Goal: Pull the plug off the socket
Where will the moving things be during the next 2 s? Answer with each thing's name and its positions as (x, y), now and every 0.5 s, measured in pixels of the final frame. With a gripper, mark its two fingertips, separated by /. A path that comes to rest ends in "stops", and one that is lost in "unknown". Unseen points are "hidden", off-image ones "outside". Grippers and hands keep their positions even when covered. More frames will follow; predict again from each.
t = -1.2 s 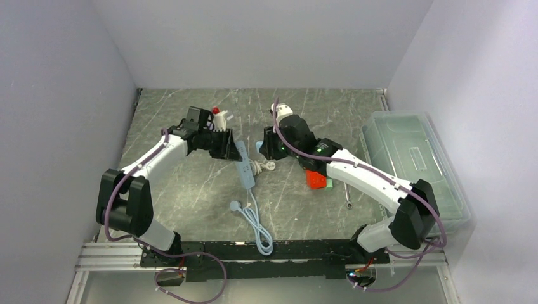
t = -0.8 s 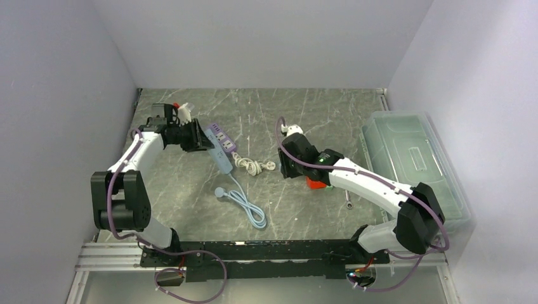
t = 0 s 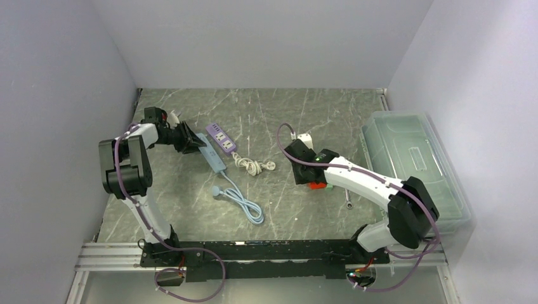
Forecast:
robot's left gripper: (202, 149)/(205, 145) (195, 152)/(204, 143) (180, 151)/(197, 140) (166, 132)/(189, 127) (160, 120)/(188, 119)
robot's right gripper: (301, 178)/(309, 176) (298, 180)/(311, 177) (287, 174)/(310, 170) (319, 141)/(342, 146) (340, 129)/(366, 132)

